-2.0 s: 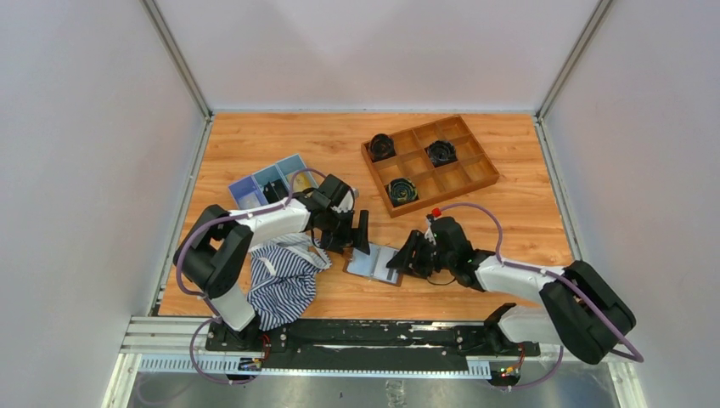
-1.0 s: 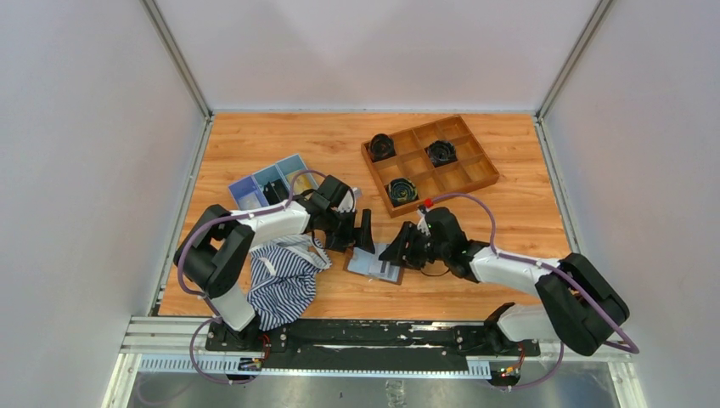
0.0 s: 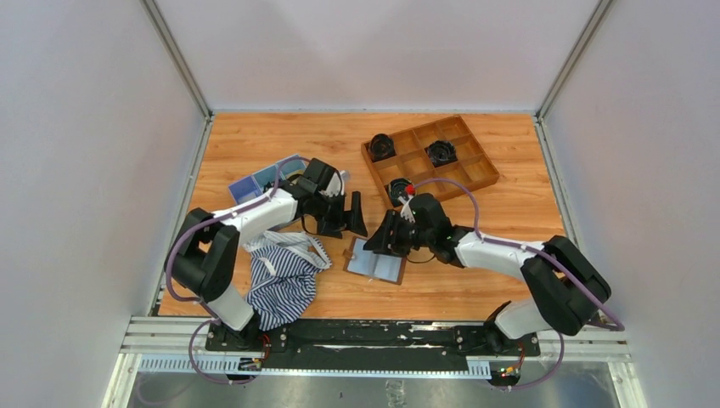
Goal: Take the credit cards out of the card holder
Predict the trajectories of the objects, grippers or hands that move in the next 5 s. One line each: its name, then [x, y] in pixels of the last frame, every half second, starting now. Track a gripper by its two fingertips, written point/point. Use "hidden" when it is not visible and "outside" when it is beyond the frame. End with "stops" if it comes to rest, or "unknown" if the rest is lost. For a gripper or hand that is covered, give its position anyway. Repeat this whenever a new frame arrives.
brown card holder with clear sleeves: [375, 264] [375, 264] [375, 264] [375, 264] [388, 265] [389, 267] [390, 266] [391, 266] [395, 267] stops
robot's left gripper: [343, 237]/[366, 234] [345, 237]/[368, 233] [355, 249]/[377, 245] [355, 252]/[377, 249] [368, 254]/[390, 251] [391, 264]/[412, 261] [375, 247]/[401, 249] [371, 256]/[396, 257] [383, 261]/[407, 261] [397, 263]/[420, 263] [409, 264]/[431, 264]
robot's right gripper: [364, 247]/[372, 250] [364, 248]/[373, 251] [403, 253]/[412, 258] [409, 256]/[418, 261] [409, 260]/[418, 265] [408, 258]/[417, 264] [417, 264]/[427, 270] [420, 270]/[431, 275] stops

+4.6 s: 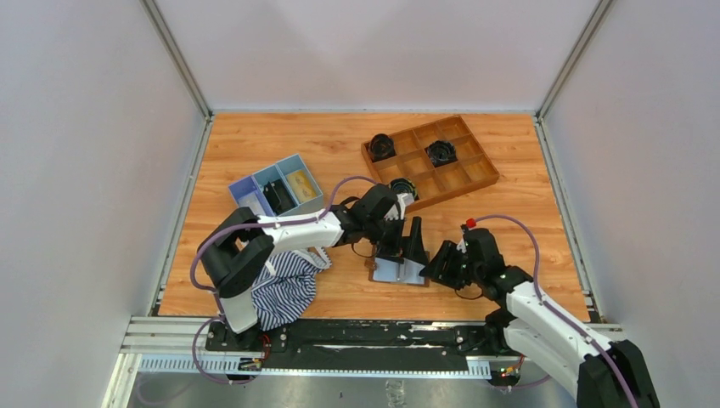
white credit card with dark stripe: [413, 269] [411, 269] [410, 269] [410, 269] [409, 268] [408, 266] [405, 264] [360, 245] [307, 222] [257, 201] [255, 208]
robot's left gripper: [404, 262]/[427, 263] [407, 264]/[430, 264] [398, 263]/[420, 261] [395, 265]/[413, 262] [397, 265]/[413, 262] [401, 265]/[409, 263] [399, 261]/[399, 261] [383, 258]/[383, 258] [345, 210]/[345, 210] [247, 188]/[247, 188] [249, 196]/[249, 196]
robot's right gripper: [421, 272]/[432, 277] [425, 274]/[436, 279] [430, 265]/[437, 268] [419, 261]/[421, 263] [415, 262]/[418, 263] [415, 261]/[418, 263] [416, 260]/[419, 262] [414, 259]/[417, 260] [418, 264]/[422, 266] [416, 263]/[430, 270] [418, 264]/[432, 270]

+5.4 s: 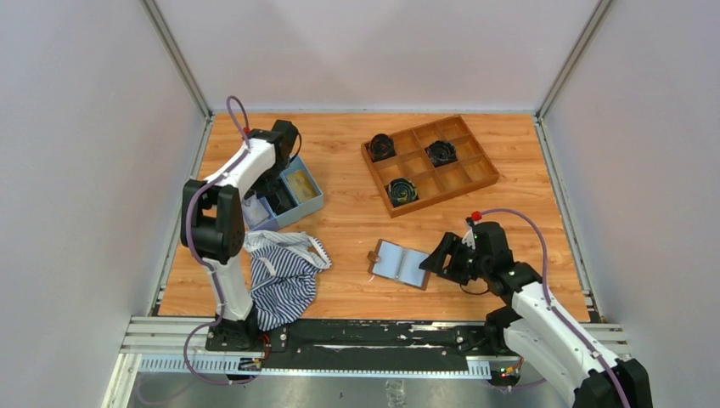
robot's left gripper: [245, 197]/[255, 196] [288, 180]/[304, 178] [360, 227]/[372, 225] [365, 246]/[377, 244] [369, 250]/[380, 248] [370, 251]/[381, 249] [360, 236]/[371, 235] [374, 260]/[384, 260] [380, 258]/[389, 258] [379, 254]/[391, 254] [387, 258]/[393, 258]
robot's right gripper: [421, 265]/[437, 272] [420, 262]/[435, 270] [413, 257]/[426, 266] [406, 249]/[418, 257] [395, 245]/[405, 253] [385, 242]/[395, 249] [394, 250]/[401, 254] [398, 257]/[402, 259] [413, 256]/[421, 261] [422, 262]/[428, 265] [426, 265]/[426, 265]

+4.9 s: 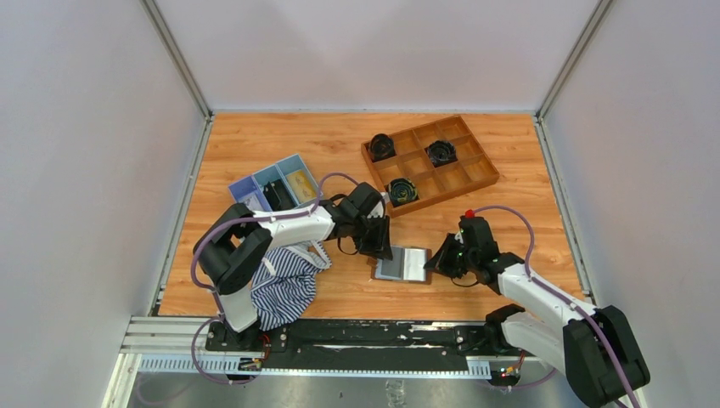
robot's left gripper: [385, 257]/[392, 258] [381, 257]/[395, 257] [382, 257]/[394, 257] [391, 257]/[401, 257] [403, 257]/[413, 257] [412, 260]/[422, 261] [398, 257]/[411, 257] [399, 262]/[411, 262] [400, 265]/[410, 264] stops

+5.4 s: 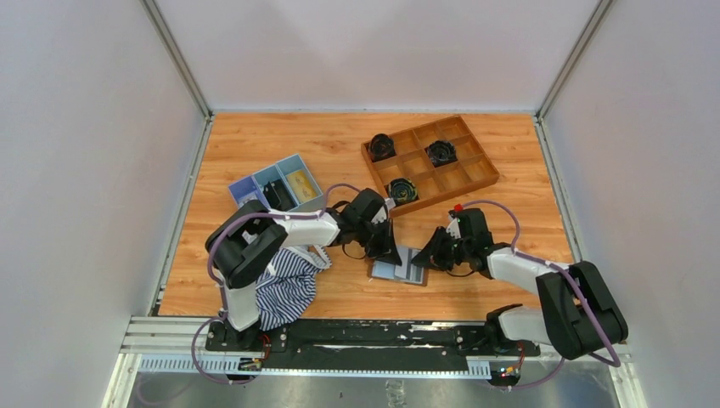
white credit card with dark stripe: [405, 263] [395, 260] [396, 260] [397, 260] [397, 260] [395, 260] [392, 259] [389, 258] [340, 234] [289, 209] [258, 199]
robot's left gripper: [401, 263]/[401, 263] [390, 259]/[390, 259] [389, 260]/[391, 260] [392, 261]/[392, 261] [391, 262]/[391, 262] [390, 261]/[390, 261] [389, 260]/[389, 260] [384, 258]/[384, 258] [367, 245]/[367, 245] [306, 197]/[306, 197] [243, 196]/[243, 196]

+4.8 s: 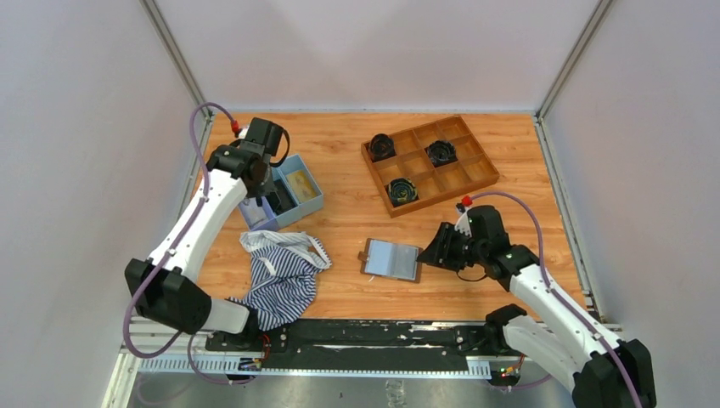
white credit card with dark stripe: [260, 195] [257, 203] [257, 206] stops
robot's left gripper: [256, 192]/[256, 192] [246, 202]/[246, 202] [251, 196]/[251, 196] [246, 200]/[257, 197] [318, 208]/[336, 206] [369, 237]/[383, 234] [370, 251]/[382, 248] stops
robot's right gripper: [418, 258]/[426, 261] [422, 260]/[431, 263] [425, 264]/[434, 267] [425, 264]/[439, 269] [417, 256]/[428, 262] [410, 260]/[421, 267] [406, 260]/[417, 266] [402, 260]/[411, 265] [405, 257]/[415, 262] [406, 262]/[415, 267] [396, 261]/[405, 266]

